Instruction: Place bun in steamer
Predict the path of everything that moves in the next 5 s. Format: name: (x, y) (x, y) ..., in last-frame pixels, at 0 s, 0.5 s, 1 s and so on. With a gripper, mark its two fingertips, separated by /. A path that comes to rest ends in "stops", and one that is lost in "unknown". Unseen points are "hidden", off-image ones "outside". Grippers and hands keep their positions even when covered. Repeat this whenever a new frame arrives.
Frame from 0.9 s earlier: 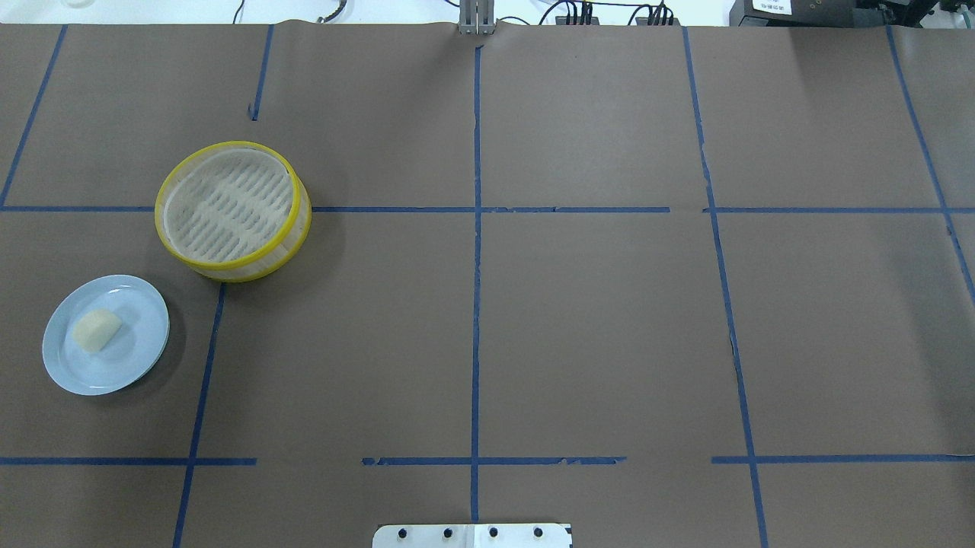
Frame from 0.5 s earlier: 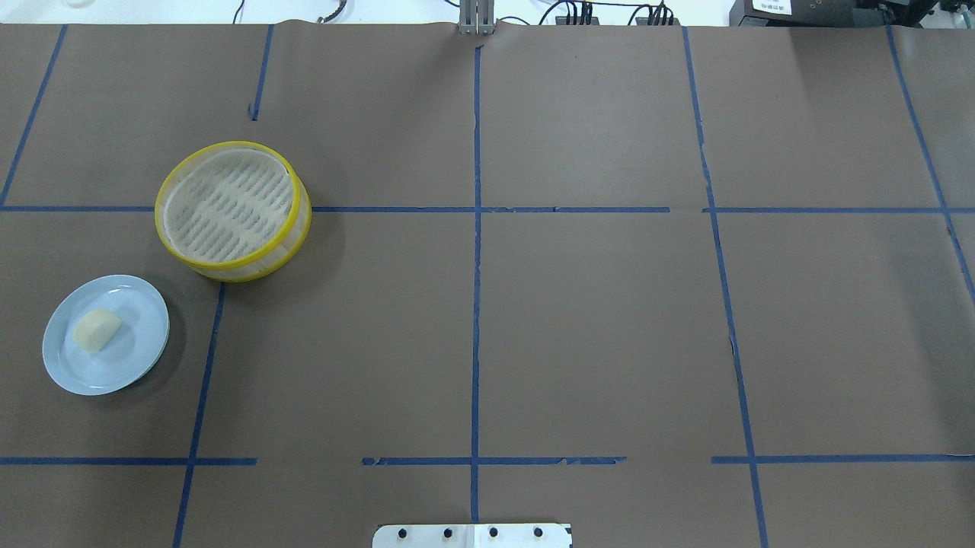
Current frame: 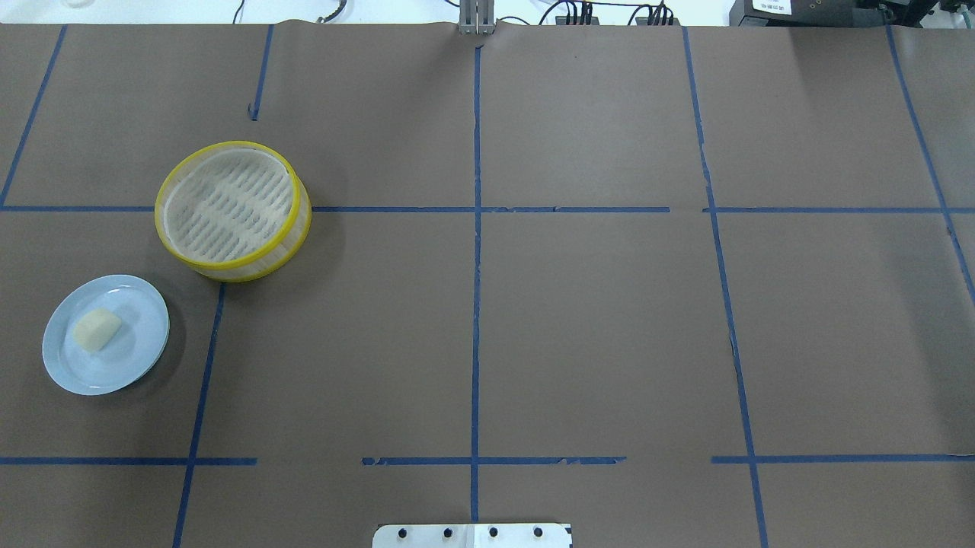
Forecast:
white bun: (96, 329) (96, 329) (96, 329) (96, 329) (96, 329) (96, 329) (96, 329) (96, 329) (125, 296) (161, 255) (197, 215)
robot's left gripper: outside outside outside/(36, 262) (51, 273)/(100, 295) (75, 298)/(120, 322) (79, 315)/(120, 337) (85, 324)/(120, 343) (95, 331)/(108, 338) (122, 298)/(129, 300) (191, 230)/(199, 229) (211, 206)/(222, 205)

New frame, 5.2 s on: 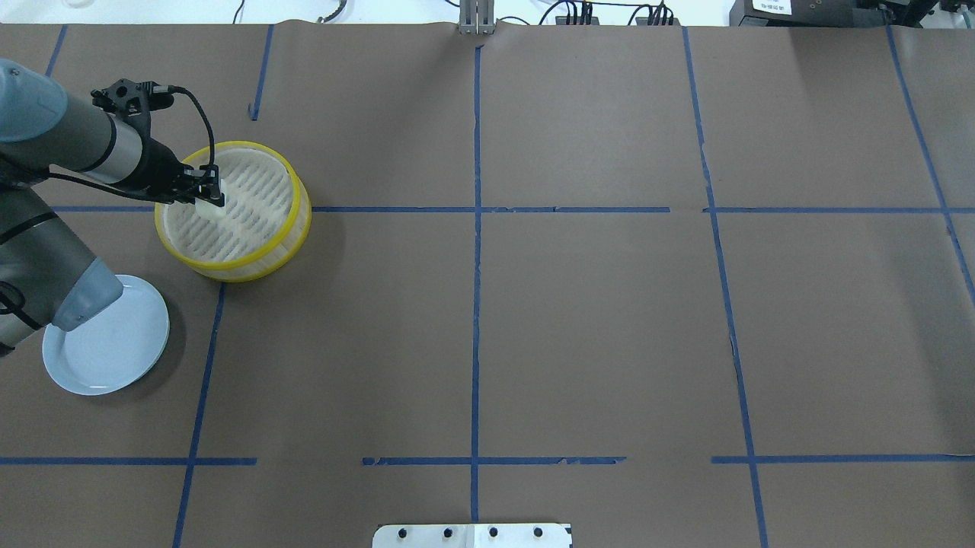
white bun: (209, 202) (216, 207) (223, 212) stops
robot's left gripper: (209, 204)/(222, 203) (218, 206)/(232, 204) (223, 214)/(237, 213) (222, 218)/(239, 216) (212, 217)/(247, 213) (149, 188)/(203, 183) outside/(1, 185) outside outside outside outside

